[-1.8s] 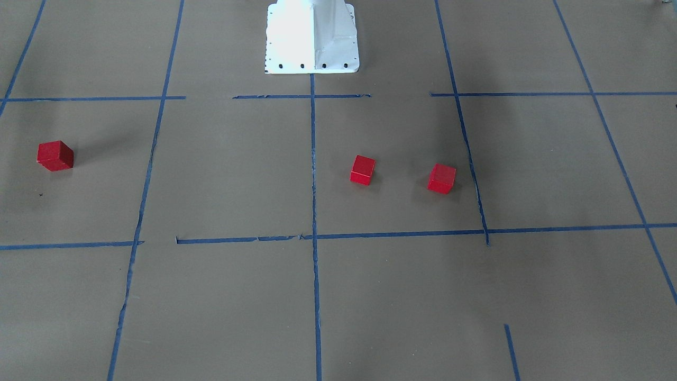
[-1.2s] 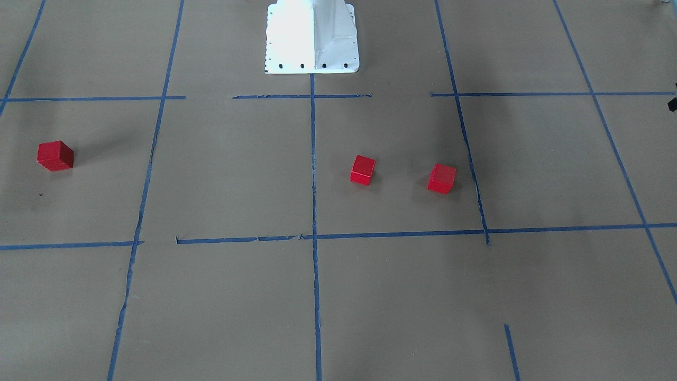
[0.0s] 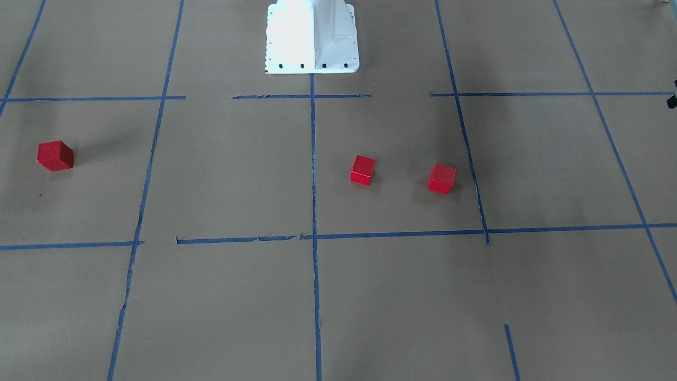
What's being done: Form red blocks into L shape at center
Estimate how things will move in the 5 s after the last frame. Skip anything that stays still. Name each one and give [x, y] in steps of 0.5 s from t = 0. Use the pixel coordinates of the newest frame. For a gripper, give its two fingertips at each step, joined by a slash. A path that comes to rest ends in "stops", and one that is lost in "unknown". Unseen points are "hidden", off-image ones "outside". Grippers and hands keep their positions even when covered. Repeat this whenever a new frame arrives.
red cube: [55, 156] [55, 156] [55, 156] [55, 156] [55, 156] [55, 156] [74, 158] [93, 161] [209, 160] [289, 159] [301, 157]
robot's right gripper: outside outside [19, 145]/outside [48, 147]/[7, 153] [62, 147]/[23, 153] [68, 154]/[31, 159] [67, 159]/[44, 162] [135, 160]/[113, 165] [251, 156]/[230, 158] [301, 164]/[280, 165] [312, 161]/[292, 161]

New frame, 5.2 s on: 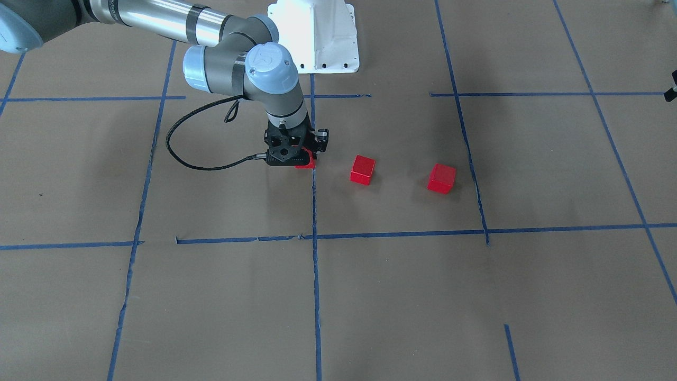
robot's left gripper: outside/[668, 98] outside/[667, 98] outside/[668, 97] outside/[668, 97] outside/[666, 99] [647, 128]/[607, 118] [514, 143]/[477, 127] [424, 149]/[389, 133] [394, 158]/[360, 144] [386, 165]/[352, 152] [383, 177]/[350, 165]
robot's right gripper: [315, 159]/[294, 159] [320, 155]/[299, 155] [320, 154]/[300, 154] [327, 155]/[301, 156] [325, 144]/[288, 144] [271, 139]/[230, 140] [194, 149]/[151, 152] [161, 146]/[118, 150] stops

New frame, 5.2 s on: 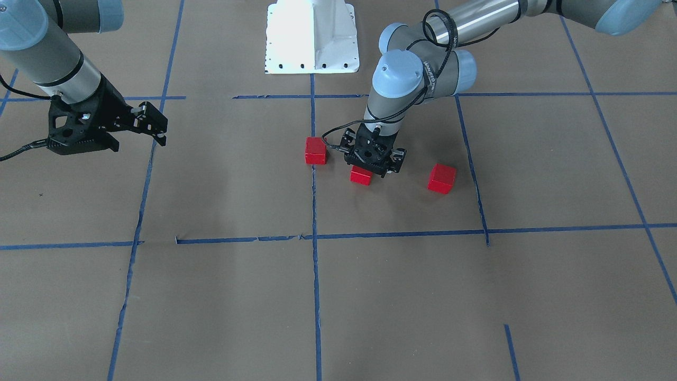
red cube: [363, 170] [351, 176] [339, 181] [330, 178] [322, 171] [316, 166] stops
robot's left gripper: [382, 177]/[349, 164] [366, 176]/[346, 169] [345, 186]/[323, 181] [329, 177]/[307, 176] [327, 170]/[306, 170] [325, 166]/[304, 166] [324, 166]/[303, 165] [328, 165]/[299, 164] [339, 161]/[301, 159] [404, 170]/[365, 164] [458, 178]/[421, 169]

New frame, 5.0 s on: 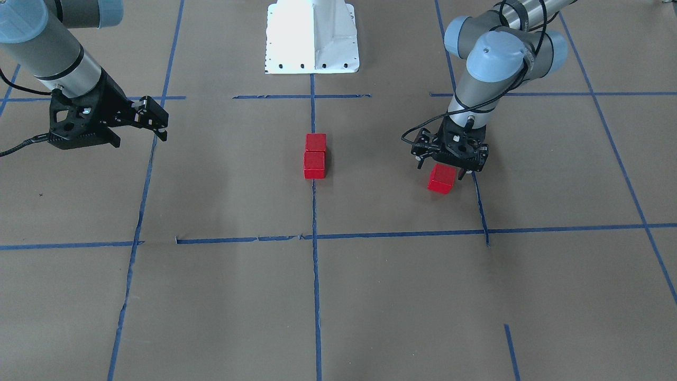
red cube: [442, 179] [442, 179] [442, 179] [442, 179] [442, 179] [415, 175] [388, 171] [371, 168] [360, 166] [349, 164] [345, 164]
robot's left gripper: [458, 178]/[421, 169] [467, 183]/[430, 173] [466, 185]/[430, 177] [463, 187]/[427, 178] [458, 188]/[428, 180] [438, 185]/[417, 184] [405, 174]/[388, 185] [376, 155]/[368, 172] [363, 156]/[363, 174] [355, 156]/[357, 175] [344, 162]/[346, 180]

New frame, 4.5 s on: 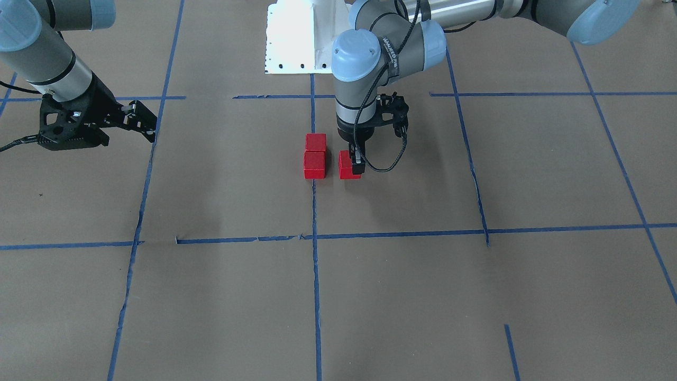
red cube: [349, 164] [345, 164] [341, 164] [336, 164] stops
robot's left gripper: [355, 156]/[357, 175] [344, 162]/[346, 180] [342, 156]/[344, 175] [341, 155]/[343, 174] [341, 154]/[343, 173] [338, 152]/[340, 172] [335, 143]/[338, 175] [340, 141]/[340, 174] [400, 136]/[387, 166] [518, 137]/[491, 158] [630, 121]/[596, 127]
robot's right gripper: [152, 140]/[109, 144] [152, 141]/[109, 144] [152, 141]/[109, 144] [152, 140]/[109, 143] [152, 139]/[109, 143] [152, 139]/[109, 142] [152, 139]/[109, 142] [149, 136]/[106, 140] [102, 145]/[58, 146] [13, 153]/outside outside

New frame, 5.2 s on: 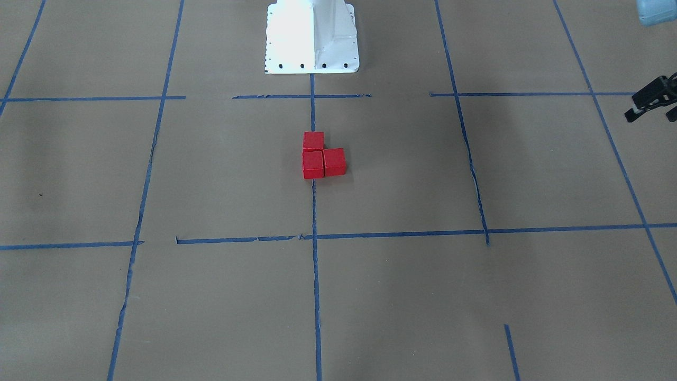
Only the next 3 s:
robot's left gripper: [666, 118]/[629, 119] outside stops

